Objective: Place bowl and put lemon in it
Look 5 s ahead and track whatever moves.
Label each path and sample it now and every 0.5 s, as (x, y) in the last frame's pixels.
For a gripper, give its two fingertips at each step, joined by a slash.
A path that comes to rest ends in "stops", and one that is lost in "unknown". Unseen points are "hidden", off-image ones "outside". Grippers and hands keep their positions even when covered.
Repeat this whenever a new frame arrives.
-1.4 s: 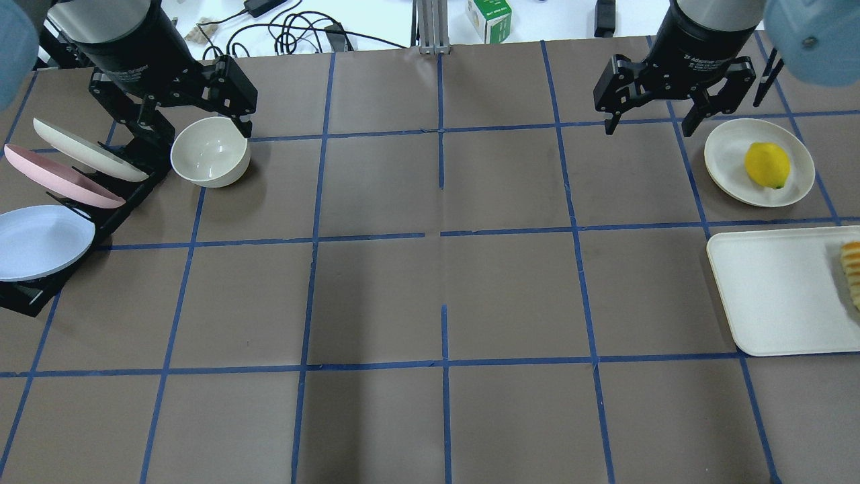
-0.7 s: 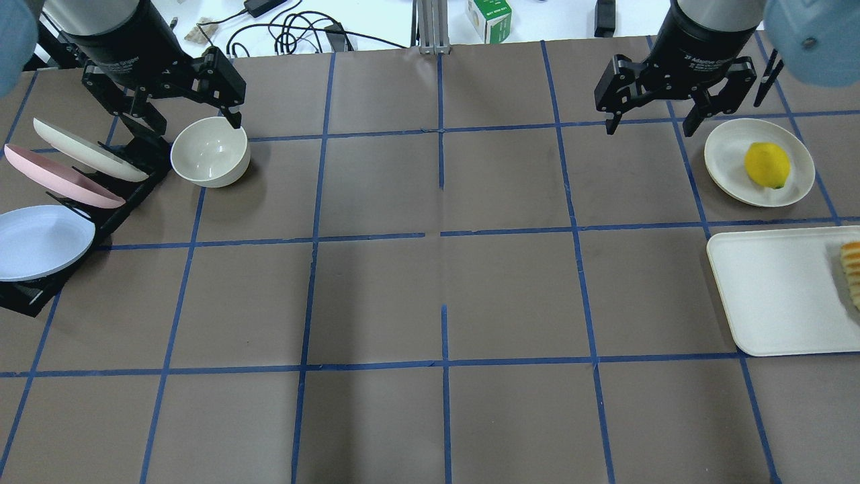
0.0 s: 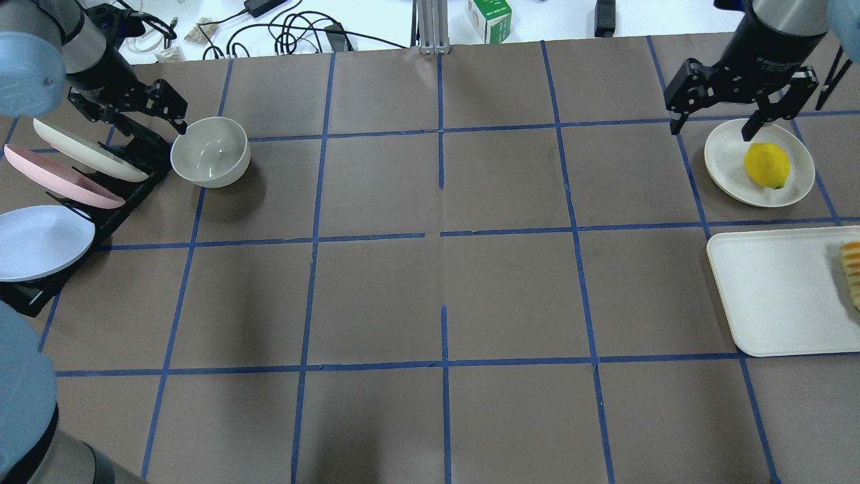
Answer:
white bowl: (210, 152) (210, 152) (210, 152) (210, 152) (211, 152) (214, 155) (216, 150) (274, 129) (330, 125) (409, 171) (440, 200)
yellow lemon: (767, 165) (767, 165) (767, 165) (767, 165) (767, 165) (767, 165) (767, 165) (775, 160) (780, 150) (730, 134) (655, 130)
robot's left gripper: (133, 132)/(183, 130) (149, 146)/(193, 146) (154, 153)/(196, 154) (163, 160)/(200, 161) (174, 166)/(199, 167) (187, 165)/(193, 165) (189, 154)/(189, 154) (238, 137)/(238, 137) (347, 146)/(347, 146) (400, 192)/(400, 192) (404, 212)/(404, 212)
robot's right gripper: (673, 131)/(740, 136) (725, 128)/(785, 123) (762, 134)/(815, 123) (764, 147)/(813, 135) (762, 165)/(808, 154) (758, 171)/(802, 162) (753, 168)/(784, 163) (758, 162)/(789, 158) (756, 141)/(789, 140) (708, 128)/(745, 131) (636, 128)/(674, 132)

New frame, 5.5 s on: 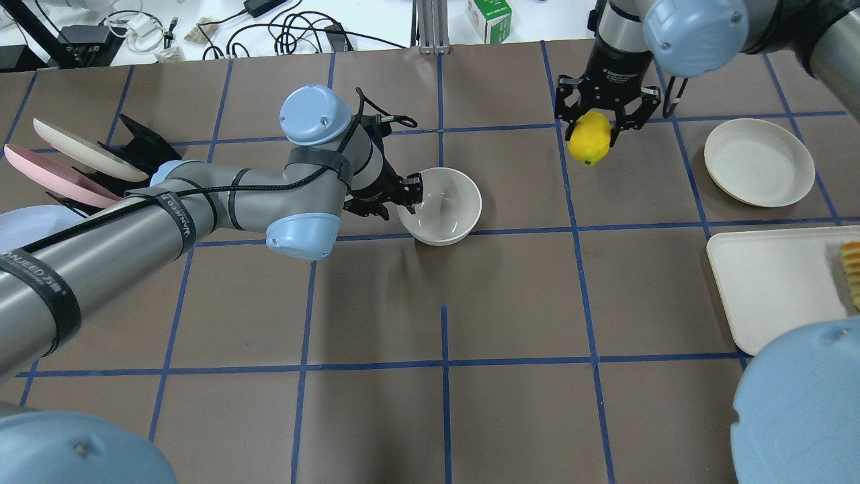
yellow lemon: (589, 138) (533, 150) (464, 167) (454, 183) (444, 200) (440, 210) stops
robot's left gripper: (391, 212)/(409, 207) (321, 174)/(370, 164) (224, 151)/(286, 145) (200, 149)/(267, 143) (197, 150)/(264, 145) (184, 145)/(253, 141) stops
robot's right gripper: (564, 140)/(602, 146) (506, 150)/(543, 156) (448, 165)/(482, 172) (423, 185)/(456, 190) (425, 202)/(457, 206) (427, 211)/(459, 215) (428, 214)/(460, 219) (421, 195)/(469, 202) (478, 150)/(533, 154) (585, 122)/(647, 130) (619, 121)/(689, 132)

